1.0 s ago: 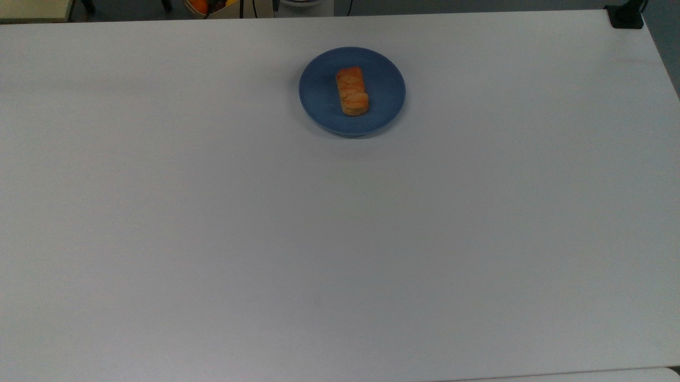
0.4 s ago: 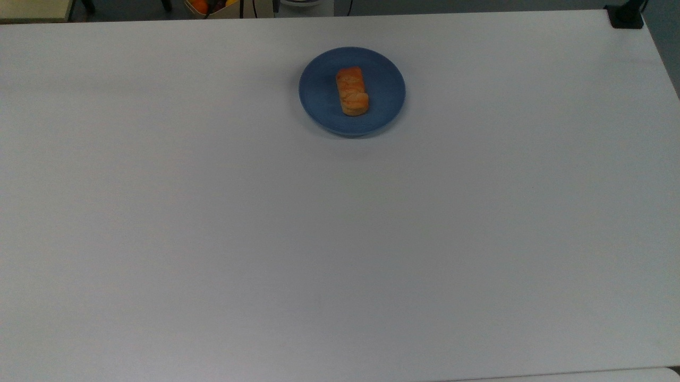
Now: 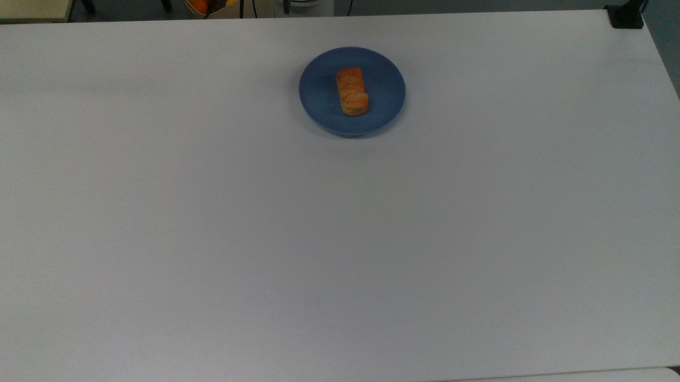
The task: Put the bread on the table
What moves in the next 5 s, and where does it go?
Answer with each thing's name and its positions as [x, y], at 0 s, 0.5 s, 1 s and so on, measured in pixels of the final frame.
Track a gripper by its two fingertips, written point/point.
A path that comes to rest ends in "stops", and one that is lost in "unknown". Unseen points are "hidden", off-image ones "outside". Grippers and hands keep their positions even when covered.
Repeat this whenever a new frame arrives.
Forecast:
golden-brown bread roll: [353, 91] [353, 91] [353, 91] [353, 91] [353, 91] [353, 92] [353, 82] [325, 65] [261, 66] [220, 81] [196, 91]
black two-finger gripper: [287, 13]/[350, 12] [301, 33]/[361, 32] [334, 59]/[384, 57] [334, 76]/[380, 74] [334, 87]/[375, 85] [337, 94]/[365, 92] [340, 82]/[362, 80] [312, 63]/[335, 62] [250, 63]/[273, 64] [208, 78]/[231, 79] [185, 90]/[209, 91]

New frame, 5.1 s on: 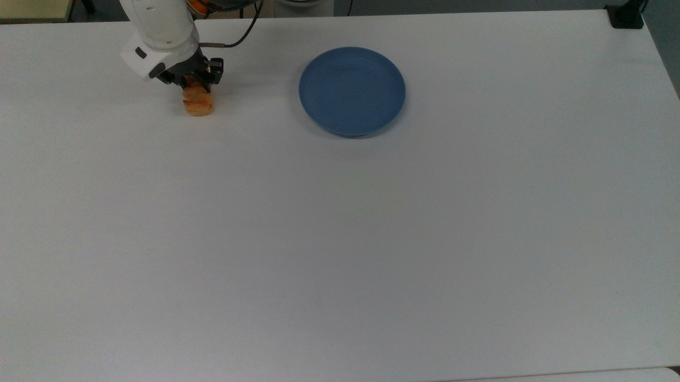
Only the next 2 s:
black two-finger gripper: [185, 90]/[209, 91] [168, 89]/[217, 90] [183, 78]/[238, 80] [245, 48]/[307, 49] [287, 13]/[350, 12]

